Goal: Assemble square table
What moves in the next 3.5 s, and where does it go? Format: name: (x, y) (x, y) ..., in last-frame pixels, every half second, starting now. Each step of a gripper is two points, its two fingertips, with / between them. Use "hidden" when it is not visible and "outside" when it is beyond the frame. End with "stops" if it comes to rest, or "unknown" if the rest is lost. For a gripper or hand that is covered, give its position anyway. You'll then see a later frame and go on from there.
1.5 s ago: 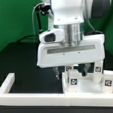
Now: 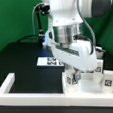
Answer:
gripper: (71, 76)/(76, 79) (75, 77)/(75, 80) (73, 76)/(81, 81) (69, 77)/(85, 80) (65, 79)/(83, 79) (70, 78)/(78, 80) (76, 76)/(78, 79) (76, 76)/(74, 80)

